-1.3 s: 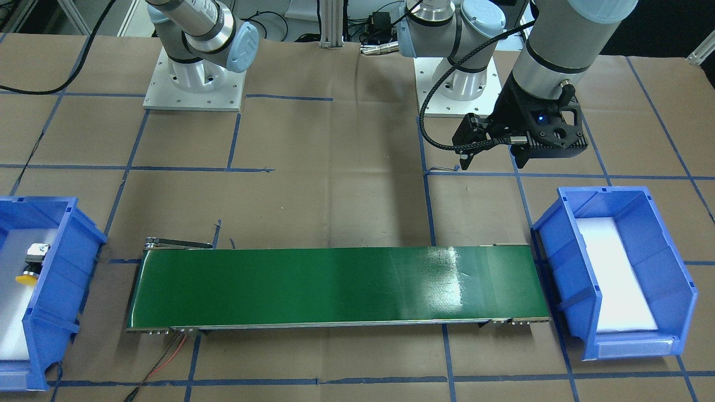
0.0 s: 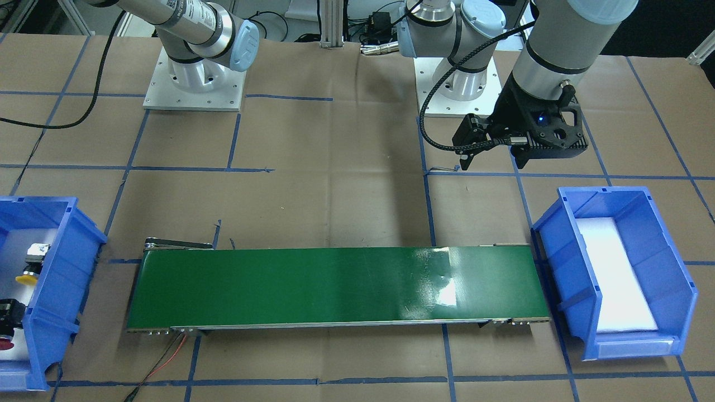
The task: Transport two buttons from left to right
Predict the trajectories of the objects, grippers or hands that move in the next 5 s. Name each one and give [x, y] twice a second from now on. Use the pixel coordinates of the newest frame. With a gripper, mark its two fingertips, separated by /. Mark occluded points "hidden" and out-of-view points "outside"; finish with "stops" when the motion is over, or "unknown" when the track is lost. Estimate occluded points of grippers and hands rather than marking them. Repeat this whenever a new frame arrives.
robot's right gripper: [18, 322]/outside [20, 321]/outside [18, 321]/outside outside [76, 230]/[9, 231] [209, 142]/[145, 147] [230, 119]/[172, 123] [215, 107]/[158, 109] [210, 107]/[153, 108] stops

